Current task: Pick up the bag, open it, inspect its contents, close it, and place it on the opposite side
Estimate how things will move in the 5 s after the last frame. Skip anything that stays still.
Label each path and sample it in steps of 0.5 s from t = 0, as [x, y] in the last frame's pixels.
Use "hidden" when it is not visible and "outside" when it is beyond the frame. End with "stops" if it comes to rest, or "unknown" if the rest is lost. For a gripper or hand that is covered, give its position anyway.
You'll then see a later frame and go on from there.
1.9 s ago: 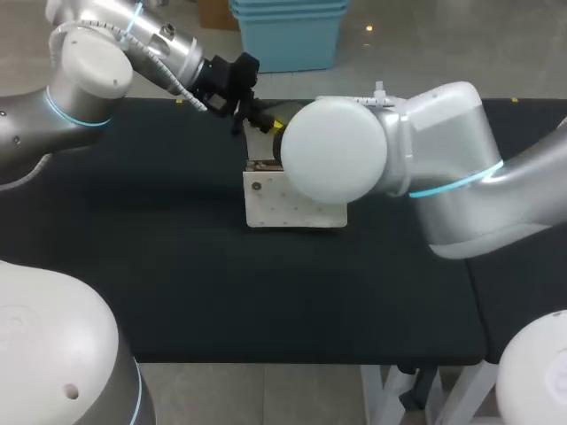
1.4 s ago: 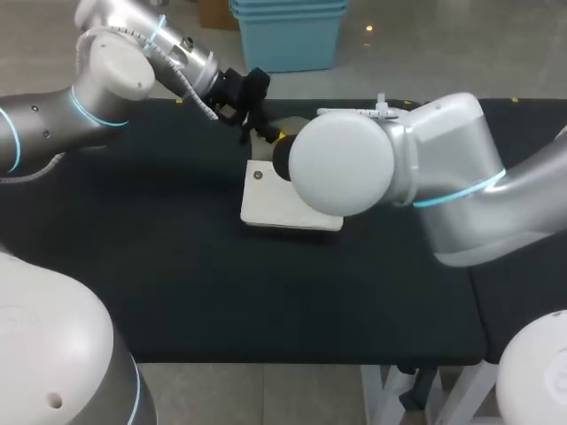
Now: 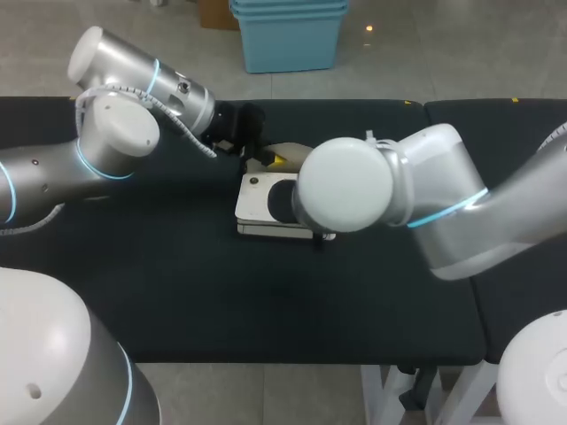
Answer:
robot's left gripper: [281, 157] [281, 157] [280, 157] [284, 158] [285, 159] [283, 168] [283, 172] [276, 158] [276, 164] [275, 182] [268, 186]
robot's right gripper: [315, 205] [315, 218] [311, 222] [315, 213] stops

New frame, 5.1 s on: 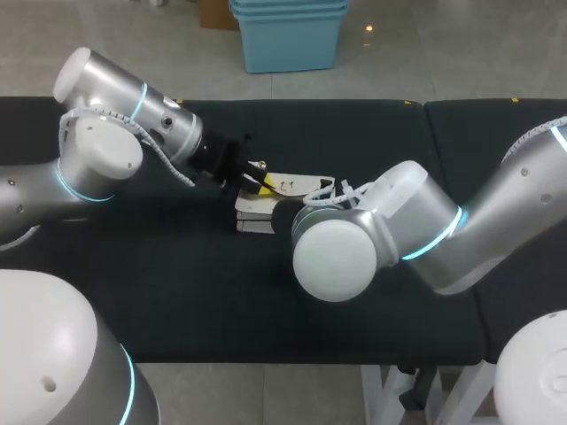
robot's left gripper: [268, 187] [273, 186] [269, 185] [274, 181] [278, 179] [277, 187] [276, 187] [275, 181] [265, 169] [260, 161] [246, 154]
robot's right gripper: [317, 212] [318, 212] [317, 211] [318, 212] [319, 212] [318, 212] [317, 211] [319, 212] [318, 206] [324, 189] [328, 171]

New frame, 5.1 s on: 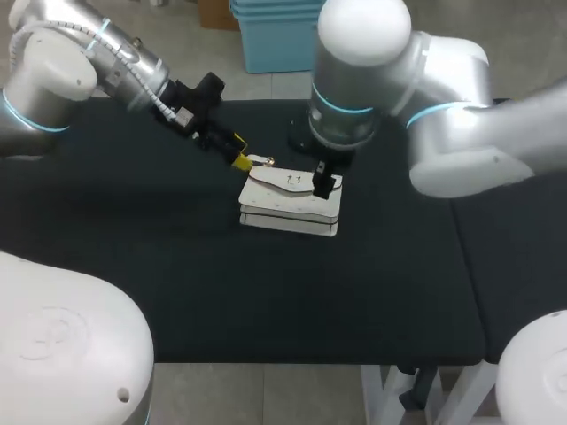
robot's left gripper: [242, 152] [237, 159] [247, 144] [250, 147] [240, 168] [242, 167] [244, 167] [248, 170] [248, 170] [252, 171] [254, 173]
robot's right gripper: [332, 170] [338, 167] [341, 158] [345, 154] [354, 161] [355, 166] [360, 168] [351, 173] [349, 183] [345, 181] [336, 187]

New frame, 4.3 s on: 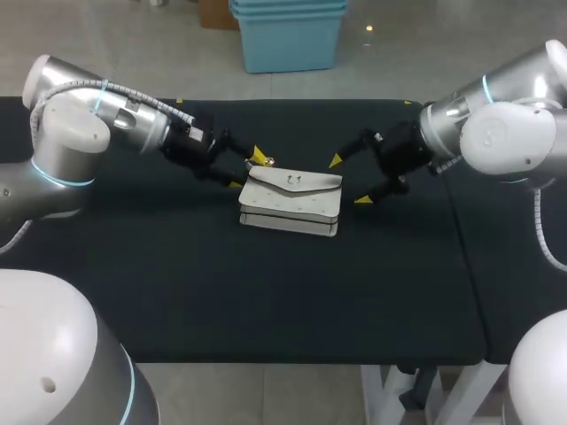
white flap handbag: [290, 199] [290, 200] [291, 201] [291, 201] [290, 200] [290, 199] [290, 199] [291, 199] [291, 199] [284, 195] [268, 185]
robot's left gripper: [250, 171] [254, 173] [255, 174] [255, 177] [254, 178] [253, 179] [254, 177] [248, 181] [251, 189] [238, 182] [231, 175]
robot's right gripper: [349, 182] [339, 184] [338, 191] [332, 199] [334, 192] [334, 193] [336, 189] [360, 177] [380, 174] [399, 157] [402, 153]

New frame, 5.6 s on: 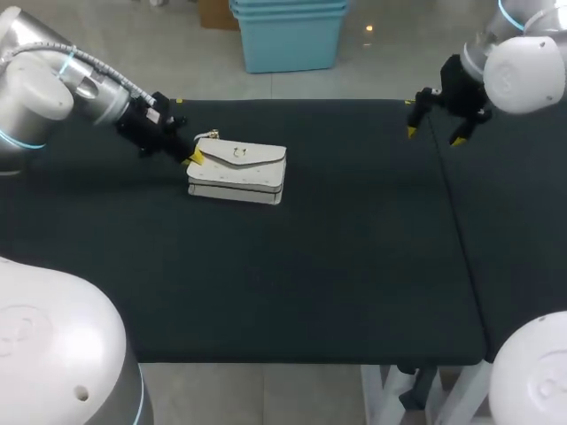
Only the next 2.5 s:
white flap handbag: [237, 169] [199, 152] [168, 138] [146, 126] [136, 121] [126, 117]
robot's left gripper: [195, 159] [157, 141] [126, 129] [99, 110] [87, 108] [84, 113]
robot's right gripper: [435, 136] [469, 110] [481, 102] stops

